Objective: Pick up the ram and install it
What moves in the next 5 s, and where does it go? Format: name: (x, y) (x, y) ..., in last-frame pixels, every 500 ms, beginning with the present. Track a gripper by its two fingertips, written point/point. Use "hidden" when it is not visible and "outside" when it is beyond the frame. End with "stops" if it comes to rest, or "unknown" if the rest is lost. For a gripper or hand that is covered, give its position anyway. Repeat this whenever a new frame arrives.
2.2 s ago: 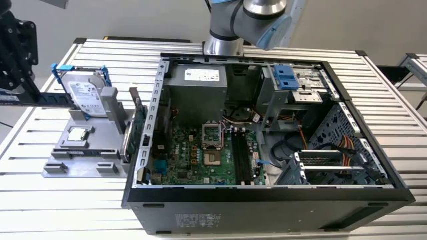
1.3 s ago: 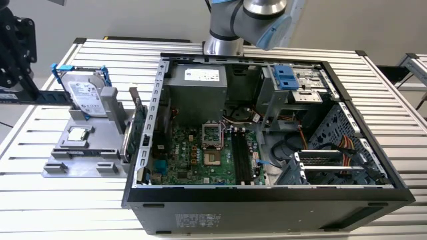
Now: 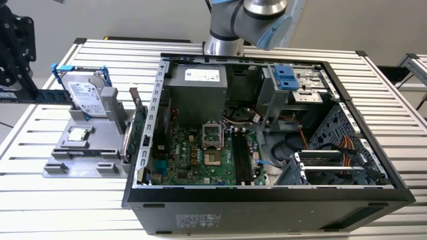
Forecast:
RAM stick: (23, 96) (28, 96) (35, 96) (41, 96) (47, 96) (53, 97) (59, 97) (65, 97) (71, 97) (77, 97) (84, 97)
gripper: (30, 97)/(30, 97) (34, 97)/(34, 97) (40, 97)/(40, 97) (45, 97)/(45, 97) (52, 97)/(52, 97) (58, 97)/(58, 97) (66, 97)/(66, 97) (72, 98)/(72, 98) (79, 98)/(79, 98) (85, 98)/(85, 98) (91, 98)/(91, 98)

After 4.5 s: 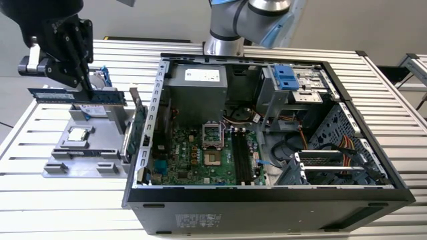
RAM stick: (77, 97) (84, 97) (90, 97) (97, 97) (103, 97) (110, 97) (116, 97) (119, 97) (121, 97) (124, 97) (127, 97)
gripper: (85, 98)/(85, 98) (91, 98)/(91, 98) (98, 98)/(98, 98) (104, 98)/(104, 98) (111, 98)/(111, 98) (117, 98)/(117, 98) (123, 98)/(123, 98) (127, 98)/(127, 98) (131, 98)/(131, 98) (131, 98)/(131, 98) (135, 99)/(135, 99)

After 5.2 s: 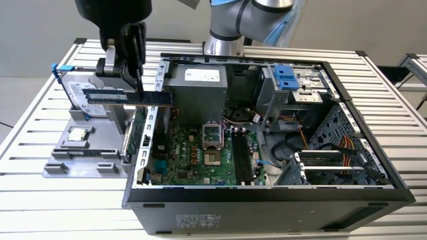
RAM stick: (129, 97) (132, 97) (137, 98) (143, 98) (151, 98) (160, 98) (167, 98) (171, 98) (176, 98) (182, 98) (187, 98)
gripper: (137, 99)/(137, 99) (140, 99)/(140, 99) (144, 99)/(144, 99) (150, 99)/(150, 99) (157, 99)/(157, 99) (166, 99)/(166, 99) (173, 99)/(173, 99) (178, 99)/(178, 99) (183, 99)/(183, 99) (188, 99)/(188, 99) (194, 99)/(194, 99)

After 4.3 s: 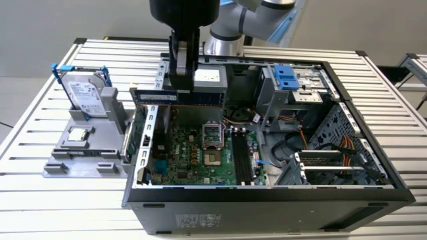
RAM stick: (179, 98) (185, 98) (190, 98) (195, 98) (200, 98) (205, 98) (210, 98) (214, 99) (219, 99) (224, 99) (230, 99)
gripper: (186, 99)/(186, 99) (191, 99)/(191, 99) (199, 99)/(199, 99) (202, 100)/(202, 100) (206, 100)/(206, 100) (211, 100)/(211, 100) (215, 100)/(215, 100) (219, 100)/(219, 100) (224, 100)/(224, 100) (229, 100)/(229, 100) (234, 100)/(234, 100)

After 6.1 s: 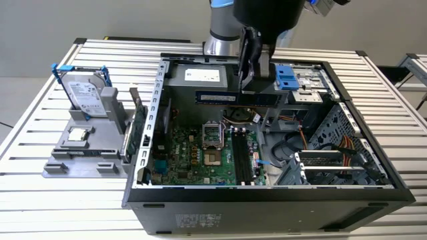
RAM stick: (238, 99) (241, 99) (244, 99) (249, 99) (253, 99) (258, 99) (262, 99) (266, 99) (270, 99) (274, 99) (276, 98)
gripper: (243, 100)/(243, 100) (245, 100)/(245, 100) (249, 100)/(249, 100) (254, 100)/(254, 100) (258, 100)/(258, 100) (262, 100)/(262, 100) (266, 100)/(266, 100) (269, 100)/(269, 100) (274, 100)/(274, 100) (279, 100)/(279, 100) (282, 101)/(282, 101)

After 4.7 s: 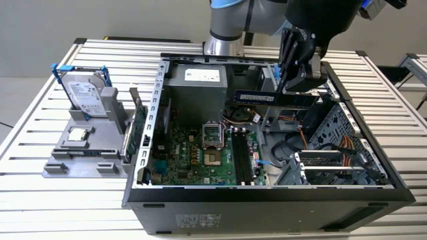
RAM stick: (276, 99) (276, 97) (276, 94) (276, 91) (275, 88) (274, 85) stops
gripper: (280, 101)/(280, 101) (282, 100)/(282, 100) (281, 96)/(281, 96) (280, 93)/(280, 93) (279, 90)/(279, 90) (279, 87)/(279, 87) (278, 84)/(278, 84) stops

